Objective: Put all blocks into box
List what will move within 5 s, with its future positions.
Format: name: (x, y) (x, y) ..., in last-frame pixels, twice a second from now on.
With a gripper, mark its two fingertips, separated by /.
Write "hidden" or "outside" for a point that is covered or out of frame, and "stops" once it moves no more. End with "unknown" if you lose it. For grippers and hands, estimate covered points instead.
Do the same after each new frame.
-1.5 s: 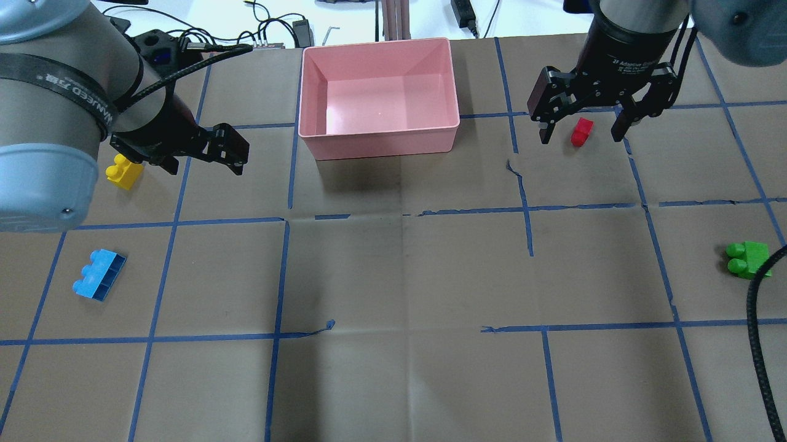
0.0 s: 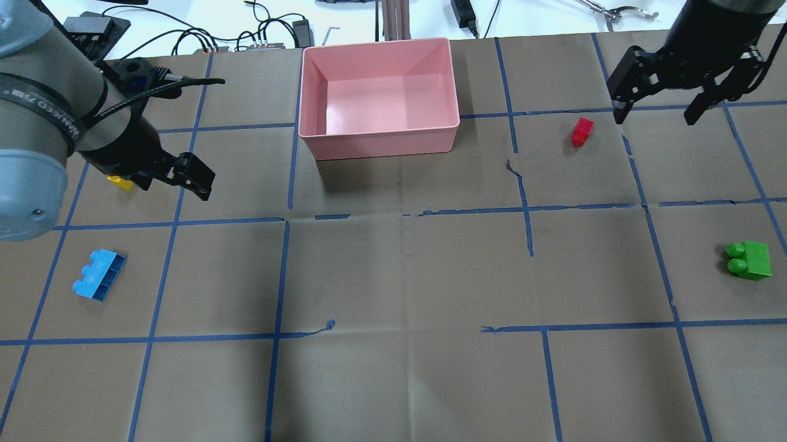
blue block: (100, 274) (100, 274) (100, 274) (100, 274) (100, 274) (97, 263) (93, 253) (168, 185) (278, 112) (354, 77) (386, 86)
robot's left gripper: (154, 185)/(208, 193) (74, 226)/(118, 239) (50, 234)/(86, 252) (55, 252)/(88, 267) (75, 271)/(106, 284) (83, 272)/(108, 281) (84, 253)/(109, 260) (157, 190)/(185, 191) (266, 111)/(293, 103) (349, 75)/(374, 65) (373, 83)/(398, 75)
robot's right gripper: (619, 120)/(684, 122) (751, 126)/outside outside (762, 215)/outside (739, 244)/outside (735, 258)/(785, 267) (731, 259)/(781, 269) (728, 259)/(777, 271) (726, 254)/(768, 266) (724, 253)/(765, 265) (730, 254)/(762, 263)

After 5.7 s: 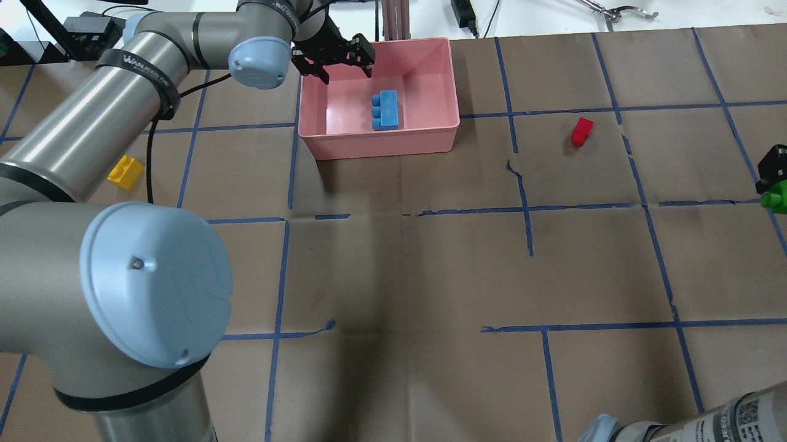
green block: (781, 196) (728, 119) (594, 85) (467, 81) (423, 86) (413, 98) (423, 114) stops
yellow block: (124, 172) (124, 172) (124, 172) (124, 172) (124, 171) (124, 167) (145, 146) (208, 110) (325, 68) (351, 74) (377, 81)
robot's left gripper: (327, 80)/(365, 74) (201, 120)/(240, 126) (109, 160)/(145, 170) (99, 163)/(132, 174) (104, 169)/(135, 179) (112, 177)/(129, 182) (123, 156)/(136, 160) (204, 117)/(218, 116) (317, 75)/(330, 68) (375, 73)/(388, 65) (357, 87)/(388, 71)
robot's right gripper: (757, 191)/outside (707, 112)/(745, 112) (559, 86)/(594, 83) (438, 82)/(469, 80) (404, 89)/(431, 89) (384, 87)/(414, 92) (384, 75)/(425, 84) (466, 55)/(512, 59) (557, 66)/(603, 74) (558, 98)/(599, 111) (556, 127)/(592, 139)

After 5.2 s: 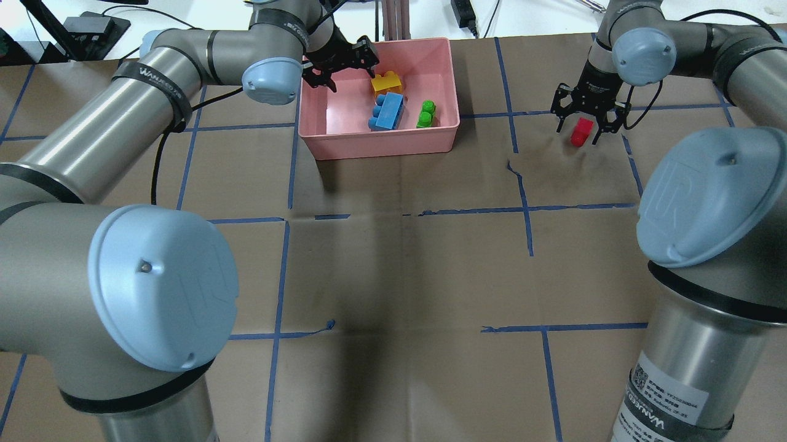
red block: (582, 131) (587, 117) (592, 102) (569, 87) (490, 72) (411, 56) (432, 98) stops
robot's left gripper: (335, 88)/(369, 74) (236, 107)/(279, 105) (199, 143)/(251, 144) (201, 172)/(254, 171) (198, 171)/(252, 169) (193, 168)/(246, 166) (193, 169)/(246, 167) (192, 168)/(246, 166) (191, 168)/(245, 165) stops
robot's right gripper: (560, 132)/(593, 143) (570, 138)/(594, 146) (576, 133)/(591, 138) (569, 81)/(585, 86) (471, 51)/(487, 56) (402, 61)/(419, 66) (385, 65)/(420, 74) (404, 52)/(449, 56) (492, 48)/(544, 45) (535, 103)/(596, 97) (546, 124)/(612, 117)

